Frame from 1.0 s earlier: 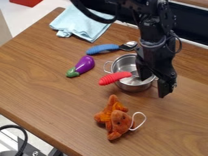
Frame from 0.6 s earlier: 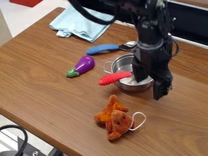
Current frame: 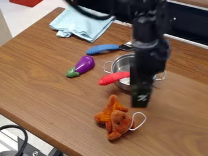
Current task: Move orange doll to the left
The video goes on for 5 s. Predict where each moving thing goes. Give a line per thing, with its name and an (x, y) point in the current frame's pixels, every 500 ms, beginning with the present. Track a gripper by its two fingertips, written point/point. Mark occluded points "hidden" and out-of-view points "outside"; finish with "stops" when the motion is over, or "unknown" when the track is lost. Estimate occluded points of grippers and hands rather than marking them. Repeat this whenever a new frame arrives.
orange plush doll: (115, 118) (115, 118) (116, 119) (123, 117) (127, 117) (122, 122) (119, 116) (116, 106) (100, 99) (72, 95) (67, 89)
black robot gripper: (139, 107)/(140, 86) (114, 117)/(127, 95) (106, 129)/(120, 108) (110, 134)/(123, 114) (116, 129)/(124, 116) (114, 130)/(119, 119) (110, 124)/(115, 114) (107, 116)/(112, 106) (92, 110)/(97, 100) (65, 105)/(69, 96) (62, 100)/(66, 91)

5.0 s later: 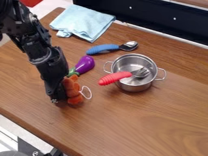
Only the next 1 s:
black robot gripper: (62, 100)/(66, 91) (63, 100)/(67, 87) (63, 98)/(67, 80)

